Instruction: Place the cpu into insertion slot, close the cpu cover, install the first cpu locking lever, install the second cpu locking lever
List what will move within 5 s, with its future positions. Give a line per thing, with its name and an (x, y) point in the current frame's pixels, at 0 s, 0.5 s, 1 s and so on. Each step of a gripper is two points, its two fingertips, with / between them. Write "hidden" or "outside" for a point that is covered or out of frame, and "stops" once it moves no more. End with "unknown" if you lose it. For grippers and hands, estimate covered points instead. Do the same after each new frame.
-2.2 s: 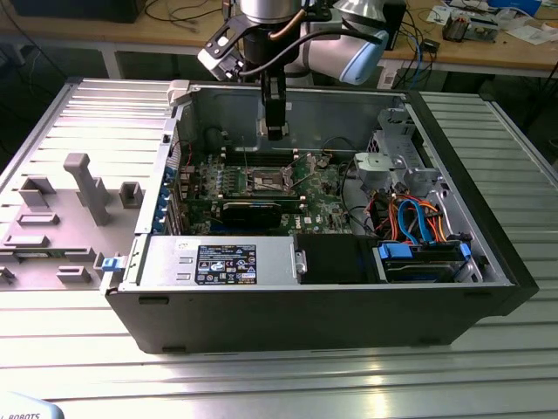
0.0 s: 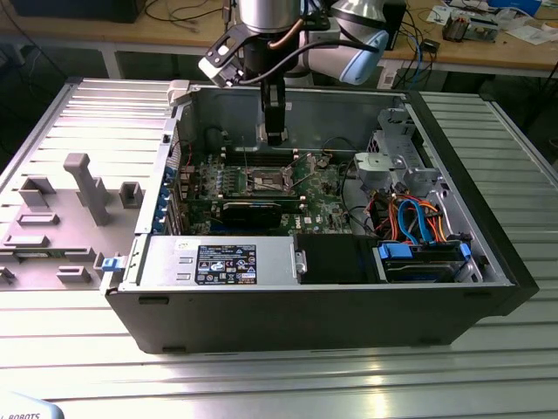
silver CPU chip: (273, 134) (273, 135) (273, 136) (273, 137) (272, 139) (272, 140) (272, 142) (272, 144) (272, 146) stops
gripper: (274, 144)/(273, 127) (274, 145)/(273, 128) (274, 145)/(273, 128) (274, 146)/(273, 130) (274, 148)/(273, 131) (274, 150)/(272, 133) (274, 151)/(272, 134) (274, 152)/(272, 135) (273, 154)/(272, 137) (273, 158)/(272, 141) (273, 161)/(272, 145)

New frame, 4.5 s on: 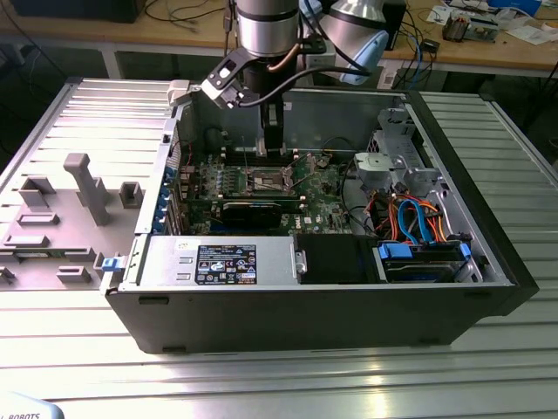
silver CPU chip: (272, 148) (272, 151) (273, 153) (273, 155) (273, 155) (273, 157) (272, 162) (270, 164) (269, 168) stops
gripper: (273, 158)/(272, 141) (273, 161)/(272, 145) (274, 164)/(272, 147) (275, 165)/(273, 148) (275, 165)/(273, 148) (275, 165)/(273, 148) (274, 173)/(273, 156) (272, 174)/(271, 157) (271, 176)/(270, 159) stops

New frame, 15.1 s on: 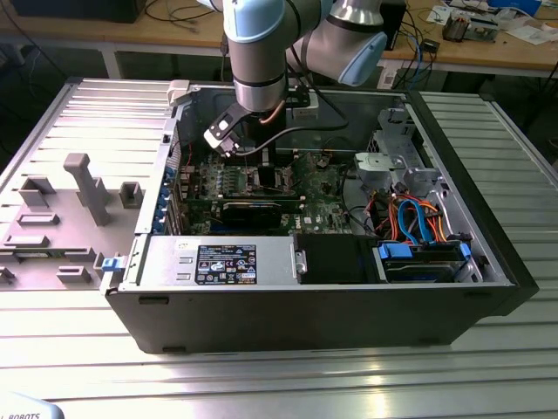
gripper: (269, 190)/(268, 171) (269, 189)/(269, 170) (269, 185)/(269, 167) (270, 184)/(269, 165) (270, 181)/(269, 170) (269, 177)/(269, 175) (269, 176)/(269, 176) (269, 176)/(269, 176) (269, 176)/(269, 176) (269, 175)/(269, 175) (270, 169)/(270, 169)

